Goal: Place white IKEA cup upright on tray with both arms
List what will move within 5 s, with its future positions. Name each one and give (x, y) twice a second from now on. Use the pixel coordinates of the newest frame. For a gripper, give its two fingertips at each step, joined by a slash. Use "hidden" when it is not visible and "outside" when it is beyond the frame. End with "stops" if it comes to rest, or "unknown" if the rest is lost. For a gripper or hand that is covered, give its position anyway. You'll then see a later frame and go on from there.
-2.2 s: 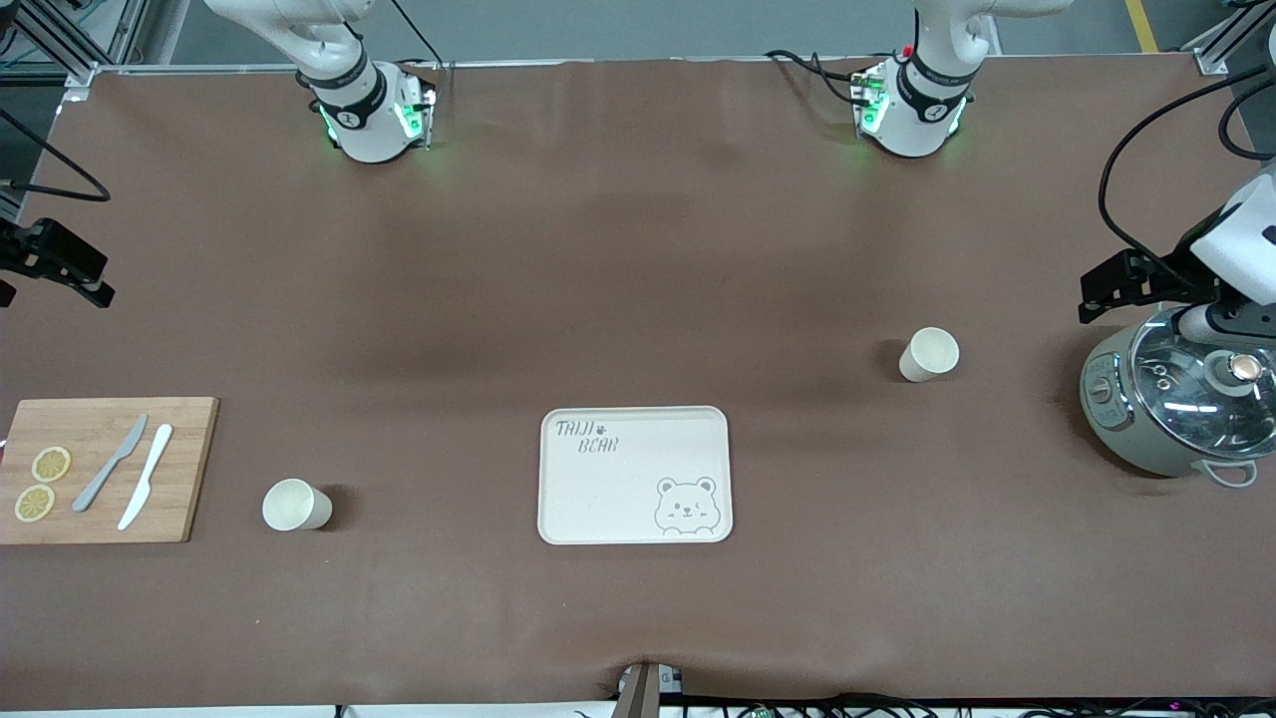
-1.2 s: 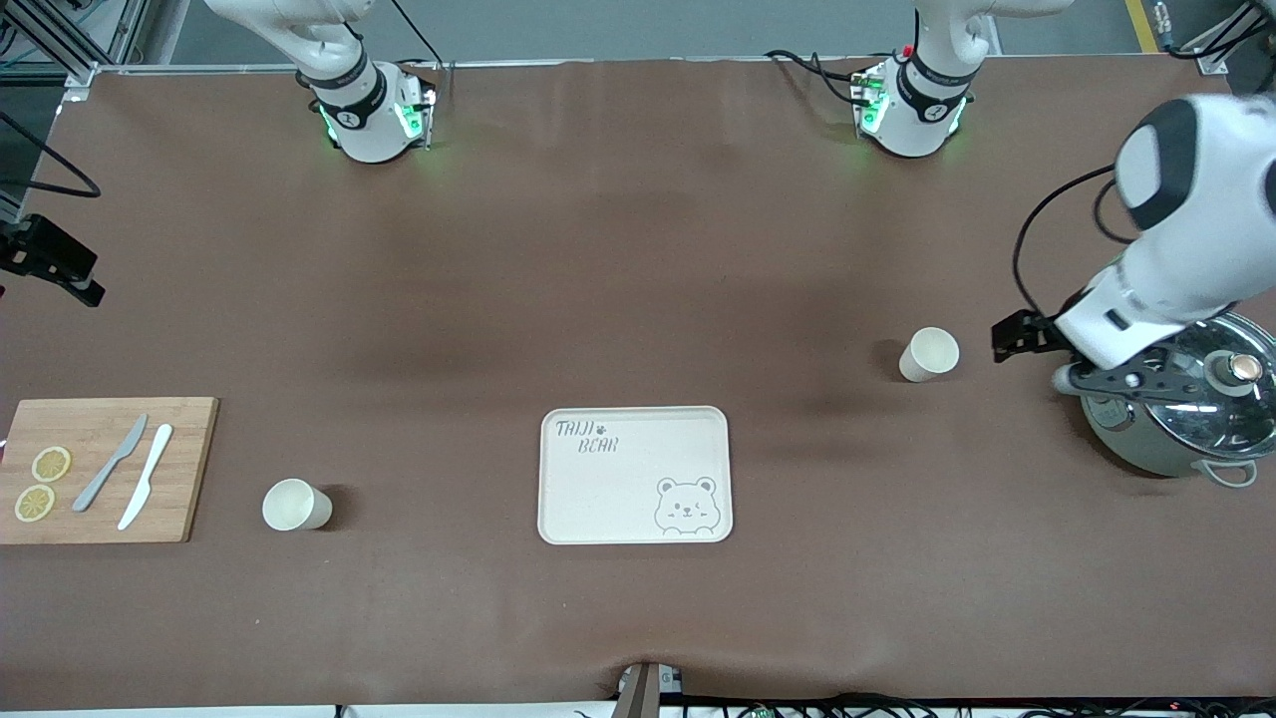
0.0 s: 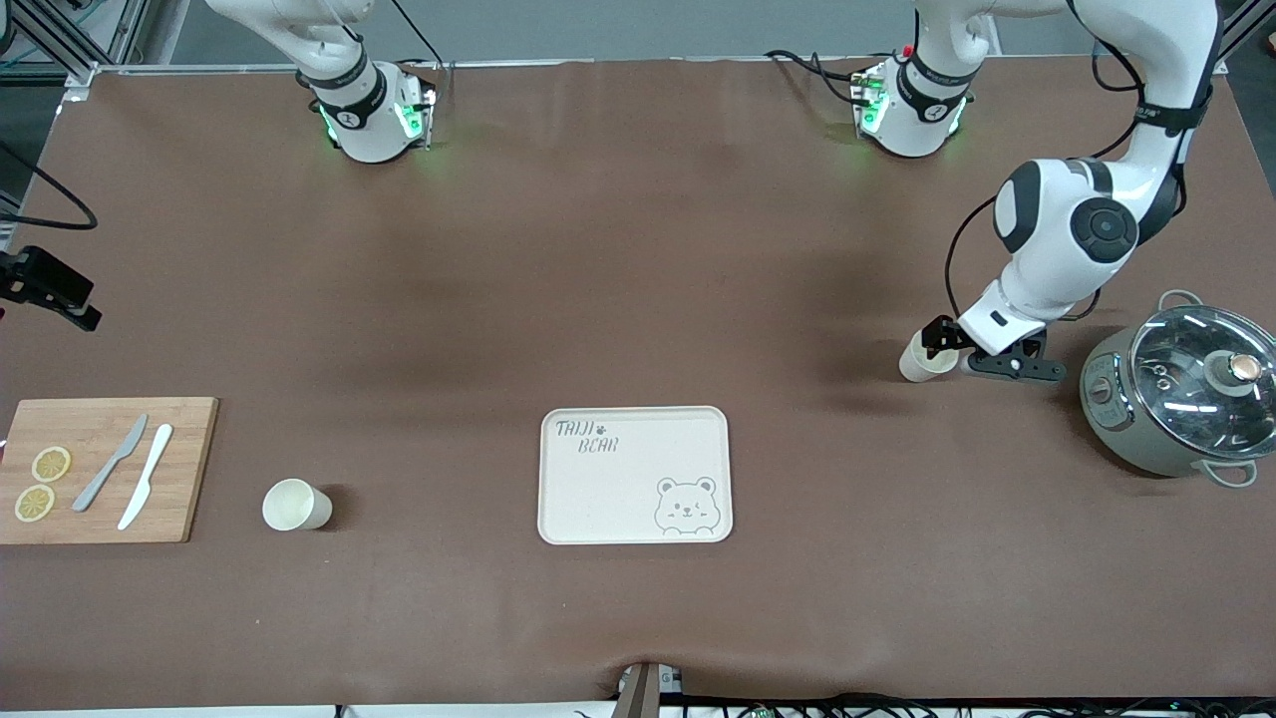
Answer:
white cup: (929, 355) (927, 357) (927, 358) (928, 362) (901, 391) (822, 426) (754, 435) (709, 424) (672, 417) (685, 429) (692, 437)
robot's left gripper: (931, 355)/(987, 362) (922, 363)/(975, 369) (924, 365)/(971, 370) (940, 371)/(948, 372) (933, 400)/(936, 400) (835, 428)/(837, 427) (743, 424)/(746, 423) (683, 399)/(685, 398) (684, 411)/(687, 410) (695, 423)/(698, 422) (707, 434)/(709, 433)
robot's right gripper: (4, 321)/(94, 324) (10, 329)/(100, 332) (15, 333)/(104, 335) (30, 334)/(120, 335) (40, 344)/(130, 342) (83, 399)/(166, 397) (118, 455)/(192, 454) (161, 486)/(227, 485) (193, 496)/(255, 496) (206, 501)/(266, 501) (215, 511)/(273, 510)

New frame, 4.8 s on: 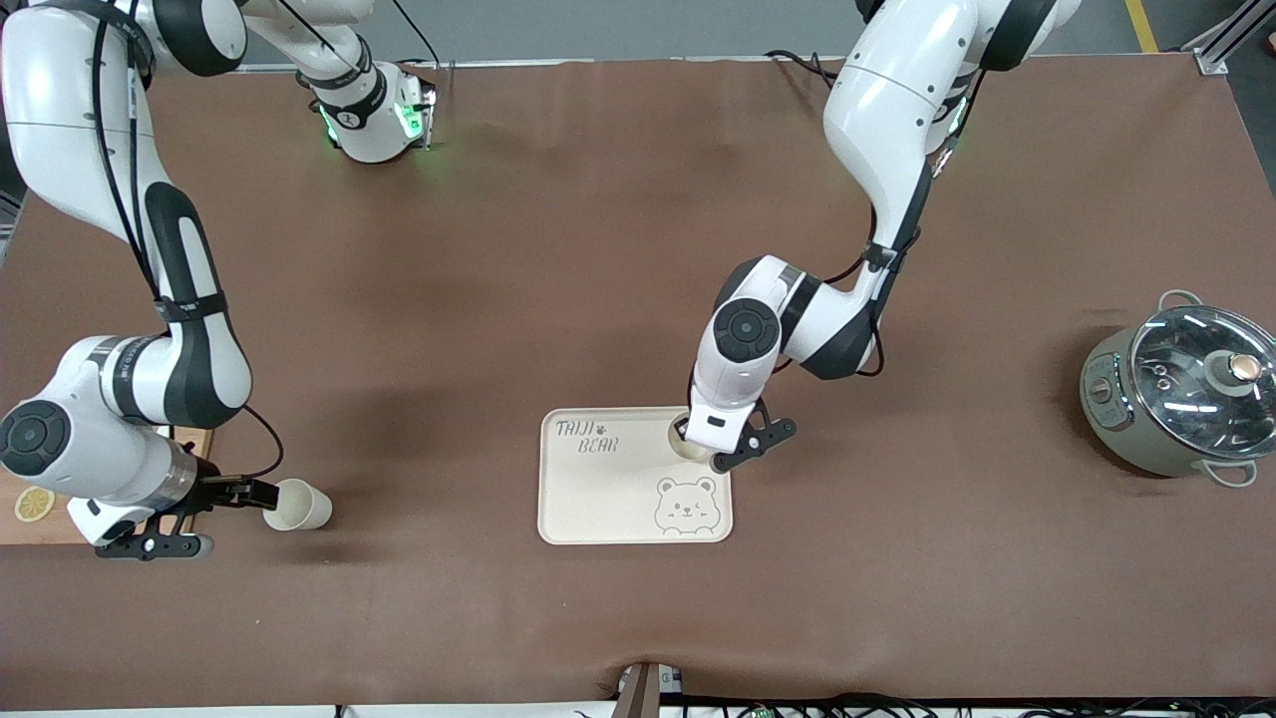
white cup: (297, 507) (297, 507) (297, 507) (297, 507) (297, 507) (297, 507) (297, 507) (311, 503) (359, 490) (408, 478) (471, 459)
robot's left gripper: (706, 431)/(708, 430) (701, 438)/(714, 432) (699, 456)/(745, 430) (823, 457)/(884, 439) (993, 452)/(1061, 452) (1022, 420)/(1092, 423) (1041, 327)/(1115, 332) (1073, 293)/(1153, 303) (1088, 273)/(1172, 284) (1077, 277)/(1159, 289) (1047, 289)/(1128, 304)
robot's right gripper: (213, 504)/(271, 504) (223, 511)/(280, 511) (232, 508)/(288, 507) (239, 506)/(294, 505) (248, 506)/(301, 505) (255, 506)/(301, 506) (269, 507)/(295, 507) (282, 508)/(284, 508) (290, 494)/(292, 494) (349, 479)/(351, 479) (454, 452)/(456, 452)

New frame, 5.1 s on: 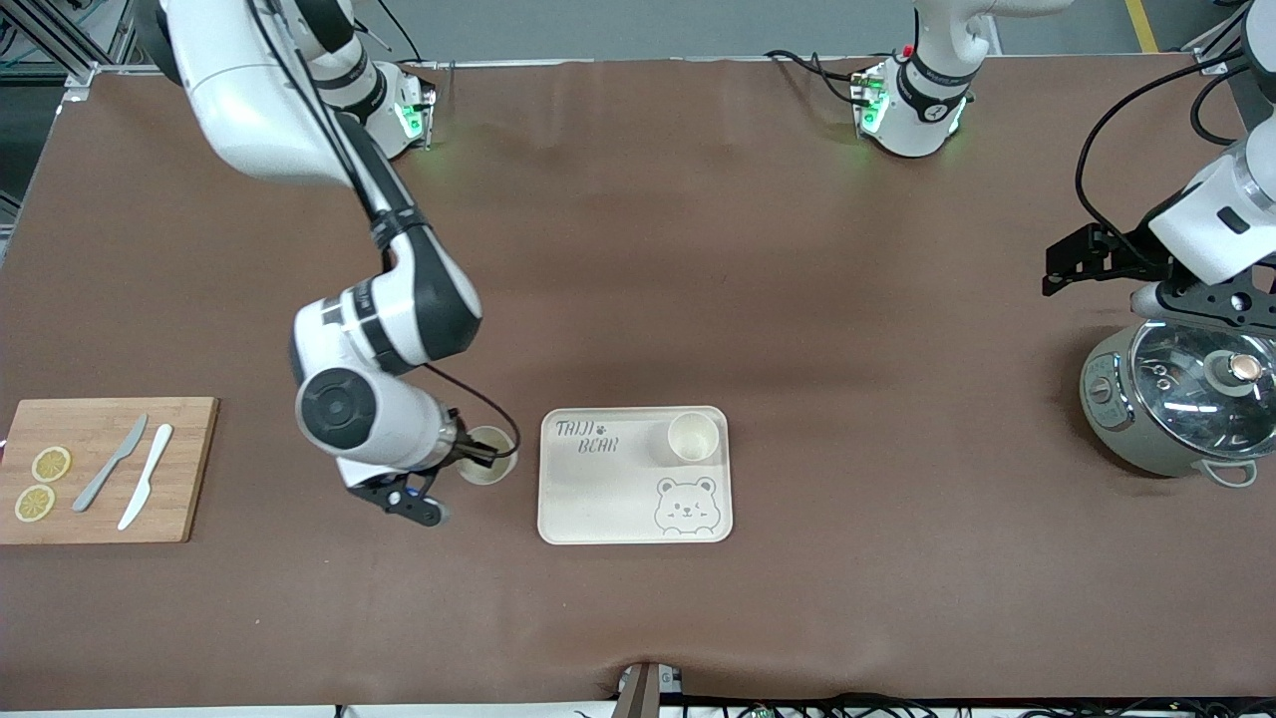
white cup: (484, 455) (558, 446) (584, 445) (600, 448) stops
robot's right gripper: (468, 447)/(470, 448) (543, 443)/(545, 444) (566, 441)/(568, 442) (583, 446)/(585, 447) (589, 446)/(591, 447) (588, 448)/(590, 449) (570, 441)/(609, 455) (501, 420)/(561, 438) (354, 317)/(431, 327) (115, 265)/(204, 263) (98, 260)/(181, 258)

